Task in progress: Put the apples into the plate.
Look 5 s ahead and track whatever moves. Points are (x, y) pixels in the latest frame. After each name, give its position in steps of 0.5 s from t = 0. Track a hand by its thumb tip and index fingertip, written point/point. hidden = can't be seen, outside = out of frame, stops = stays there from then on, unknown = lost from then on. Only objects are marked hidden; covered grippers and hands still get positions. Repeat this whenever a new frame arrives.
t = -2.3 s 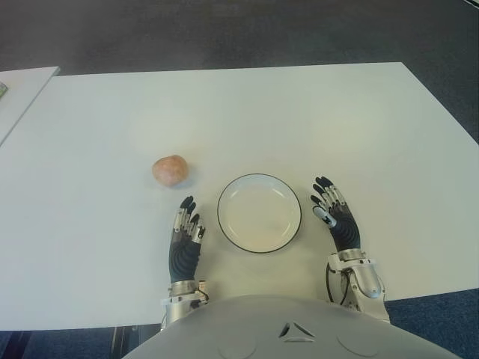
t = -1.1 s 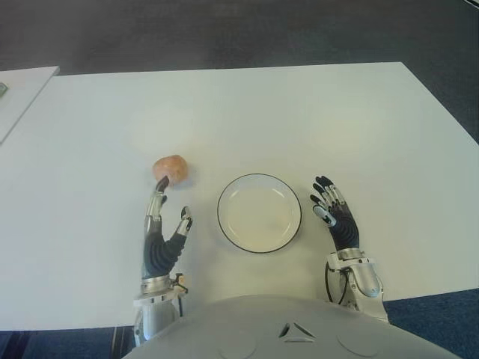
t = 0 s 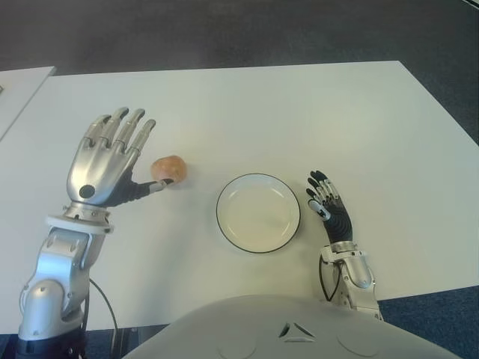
red-yellow apple: (170, 171) (170, 171) (170, 171) (170, 171) (171, 170) (172, 168) (173, 167) (174, 165) (174, 162) (173, 158) (172, 155)
left robot hand: (173, 180)/(154, 121) (168, 180)/(159, 129) (173, 178)/(167, 133) (178, 180)/(173, 137) (182, 181)/(176, 140) (185, 181)/(178, 141) (187, 180)/(179, 142) (189, 177)/(180, 141) (190, 174)/(180, 138) (189, 172)/(178, 137) (189, 169)/(176, 138)

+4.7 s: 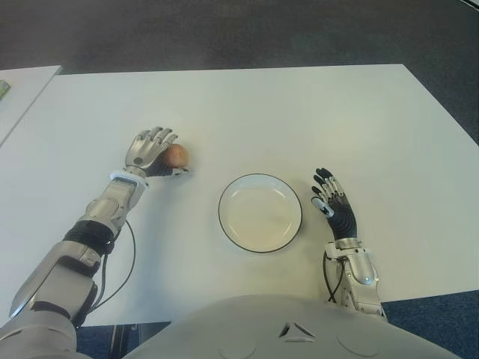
red-yellow apple: (173, 157) (172, 154) (171, 155) (172, 156) (173, 158) (179, 164) (191, 149) (216, 152) (248, 167) (280, 182) (281, 195)
left robot hand: (189, 171)/(177, 137) (189, 168)/(176, 139) (189, 167)/(174, 140) (189, 169)/(174, 142) (190, 170)/(174, 144) (195, 177)/(180, 150) (208, 165)/(194, 132) (232, 170)/(219, 133) (262, 187)/(253, 147) (293, 205)/(287, 161) (295, 217)/(290, 174)

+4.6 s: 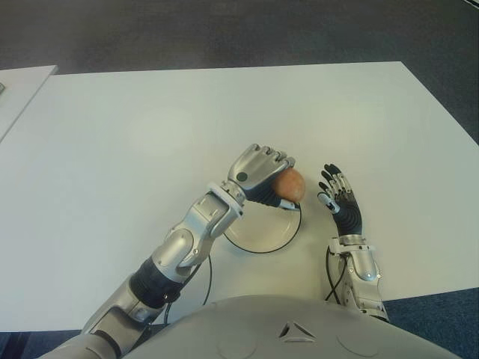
red-yellow apple: (287, 185) (280, 197) (274, 209) (271, 212) (271, 213) (269, 213) (266, 212) (264, 217) (262, 223) (259, 226) (260, 227)
left robot hand: (299, 208)/(293, 164) (294, 220)/(289, 177) (288, 232)/(284, 190) (285, 235)/(281, 193) (283, 236)/(280, 194) (281, 236)/(279, 193) (282, 231)/(277, 189) (283, 226)/(277, 179) (273, 207)/(262, 160) (249, 176)/(226, 139) (215, 173)/(194, 153)

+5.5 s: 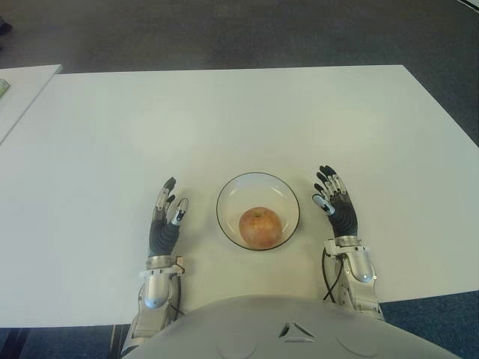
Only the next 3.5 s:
left robot hand: (186, 199)/(174, 178) (197, 205)/(182, 180) (215, 213)/(201, 189) (216, 214)/(202, 191) (213, 217)/(198, 196) (209, 216)/(195, 195) (207, 217)/(192, 196) (205, 219)/(190, 198)
right robot hand: (313, 195)/(326, 165) (312, 197)/(323, 165) (312, 198)/(324, 167) (312, 204)/(322, 172) (312, 211)/(318, 179) (313, 211)/(316, 179) stops

